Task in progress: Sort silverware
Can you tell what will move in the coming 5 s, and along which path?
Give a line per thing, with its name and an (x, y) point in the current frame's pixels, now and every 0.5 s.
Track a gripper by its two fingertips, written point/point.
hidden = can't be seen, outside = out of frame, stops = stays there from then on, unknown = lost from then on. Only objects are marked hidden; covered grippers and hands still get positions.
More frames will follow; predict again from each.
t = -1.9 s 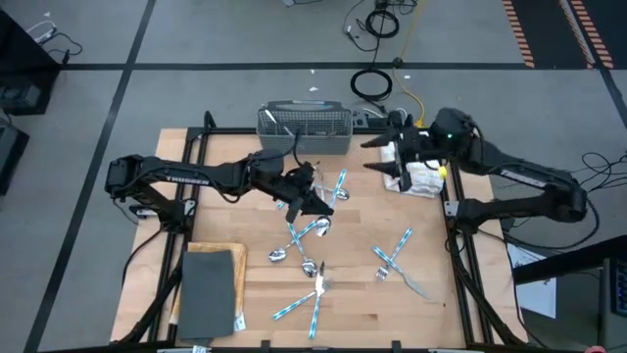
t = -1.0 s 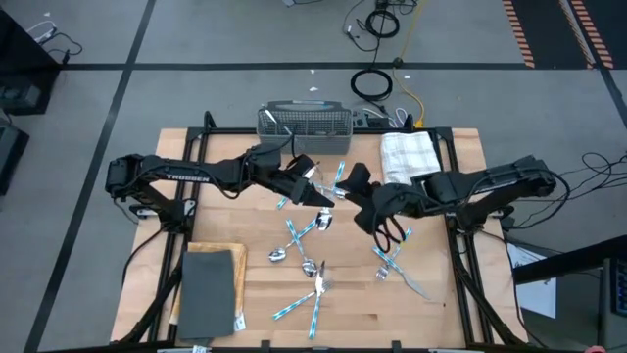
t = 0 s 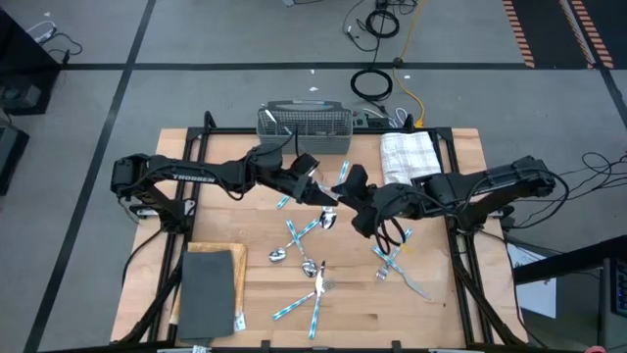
spoon with blue patterned handle: (336, 196) (335, 196) (334, 194) (336, 189) (334, 191) hidden (353, 223) (356, 219) stops
robot's left gripper: (337, 205)/(337, 205) (337, 206)/(337, 205) (338, 203)/(338, 203) (340, 195)/(338, 197) (335, 203)/(330, 206) (330, 203)/(324, 205) (329, 207)/(324, 209) (331, 203)/(331, 205) (327, 199)/(325, 201) (325, 200)/(322, 201) (321, 185)/(318, 186)
robot's right gripper: (337, 198)/(332, 190) (335, 194)/(333, 190) (333, 189)/(333, 189) (335, 185)/(335, 185) (333, 186)/(333, 186) (332, 175)/(332, 175) (354, 203)/(353, 199) (368, 222)/(373, 214) (360, 217)/(369, 216) (353, 214)/(362, 214) (358, 209)/(361, 210)

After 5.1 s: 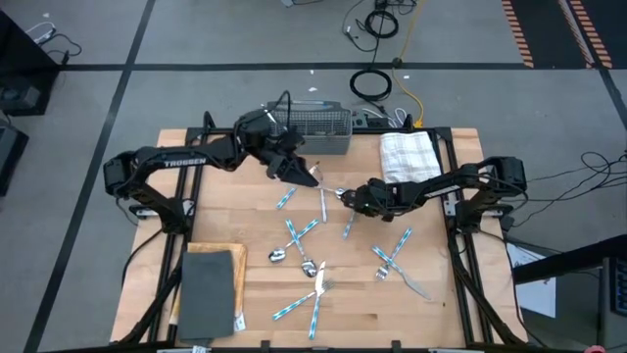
spoon with blue patterned handle: (354, 215) (339, 199) (330, 165) (331, 135) (329, 127) (326, 132) stops
robot's left gripper: (317, 186)/(314, 186) (300, 165)/(294, 165) (262, 130)/(251, 135) (241, 125)/(234, 133) (233, 131)/(229, 140) (229, 140)/(228, 146) (226, 140)/(225, 145) (226, 149)/(222, 153) (224, 155)/(220, 160) stops
robot's right gripper: (359, 209)/(360, 209) (344, 189)/(344, 189) (345, 136)/(345, 136) (358, 90)/(358, 90) (341, 98)/(341, 98) (337, 106)/(337, 106) (338, 110)/(344, 107) (346, 121)/(350, 115) (381, 208)/(383, 201) (383, 263)/(387, 255) (395, 273)/(401, 262)

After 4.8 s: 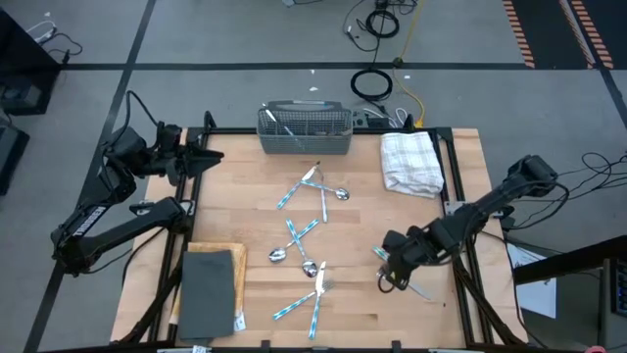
knife with blue patterned handle: (401, 273) (401, 273) (400, 274) (394, 261) (358, 186) (315, 97) (309, 91) (297, 82) (296, 81) (302, 89) (305, 98)
robot's left gripper: (225, 156)/(222, 160) (225, 156)/(222, 160) (226, 158)/(224, 163) (226, 158)/(224, 163) (226, 158)/(224, 164) (226, 159)/(224, 165) (225, 150)/(225, 156) (225, 148)/(225, 155) (224, 146)/(225, 154) (223, 143)/(225, 152) (222, 141)/(225, 150)
robot's right gripper: (391, 272)/(396, 260) (394, 274)/(400, 263) (396, 274)/(398, 271) (390, 262)/(390, 262) (348, 185)/(348, 185) (336, 90)/(336, 90) (306, 97)/(306, 97) (294, 85)/(294, 85) (296, 84)/(296, 84) (299, 99)/(299, 99) (304, 105)/(304, 105)

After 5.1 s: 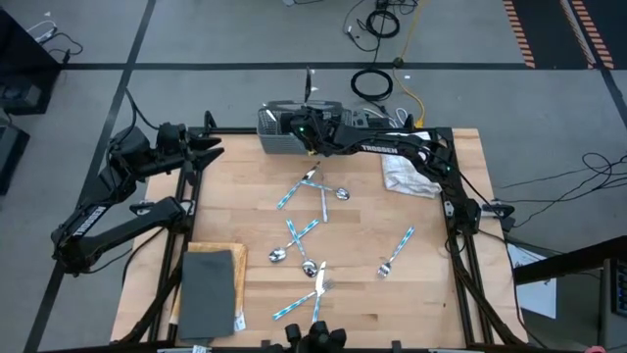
knife with blue patterned handle: (306, 101) (303, 116) stops
spoon with blue patterned handle: (301, 250) (301, 250) (301, 250) (301, 250) (301, 250) (301, 250) (301, 250) (301, 250) (301, 250) (301, 250) (304, 237)
robot's left gripper: (222, 141)/(225, 150) (222, 140)/(225, 149) (223, 141)/(226, 148) (251, 181)/(251, 189) (278, 216)/(272, 227) (290, 223)/(282, 232) (294, 228)/(286, 236) (293, 215)/(285, 223) (298, 241)/(288, 248) (303, 247)/(294, 254) (302, 253)/(300, 254)
robot's right gripper: (305, 107)/(305, 107) (307, 107)/(299, 107) (327, 68)/(326, 60) (369, 150)/(373, 141) (378, 177)/(381, 167) (378, 192)/(381, 182) (379, 200)/(381, 190) (378, 201)/(381, 191) (379, 202)/(381, 192) (380, 208)/(381, 198) (380, 213)/(382, 202)

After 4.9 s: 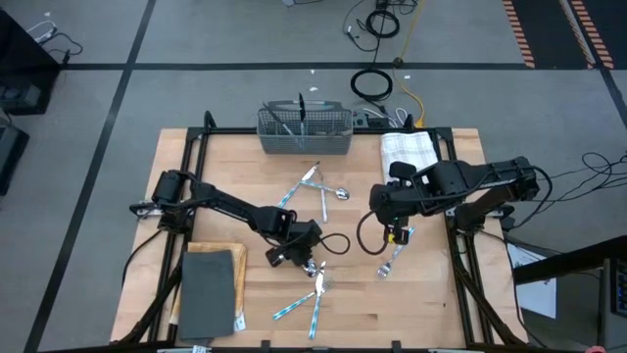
spoon with blue patterned handle: (301, 250) (312, 203) (324, 156) (335, 110) (337, 105) (337, 110) (338, 115) (340, 120) (338, 128) stops
robot's left gripper: (304, 250)/(298, 254) (315, 246)/(314, 248) (328, 179)/(328, 181) (345, 98)/(345, 100) (343, 94)/(344, 95) (345, 101)/(345, 102) (344, 101)/(346, 103) (347, 104)/(350, 109) (345, 102)/(351, 111) (345, 95)/(351, 107) (304, 189)/(300, 202)
robot's right gripper: (381, 212)/(382, 202) (380, 212)/(382, 202) (386, 210)/(389, 199) (390, 205)/(395, 194) (390, 206)/(394, 195) (389, 204)/(394, 194) (389, 205)/(393, 194) stops

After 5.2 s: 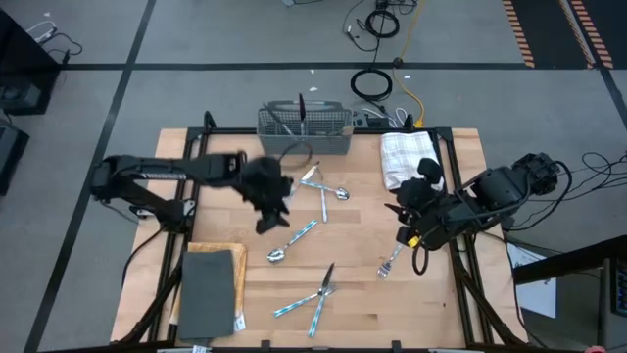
knife with blue patterned handle: (321, 299) (321, 299) (321, 299) (321, 299) (321, 299) (321, 299) (321, 299) (322, 299) (322, 299) (334, 300) (333, 290)
robot's left gripper: (288, 214)/(287, 226) (271, 266)/(272, 277) (249, 261)/(245, 274) (245, 258)/(241, 272) (245, 257)/(241, 271) (246, 256)/(242, 270) (246, 256)/(242, 270) (246, 255)/(241, 270) (246, 252)/(242, 268) stops
robot's right gripper: (385, 204)/(389, 193) (361, 222)/(361, 210) (314, 268)/(311, 257) (326, 273)/(328, 264) (320, 277)/(328, 270) (320, 281)/(333, 274) (321, 277)/(336, 271) (319, 280)/(334, 277) (325, 276)/(335, 274) (329, 274)/(329, 274) (323, 263)/(323, 263)

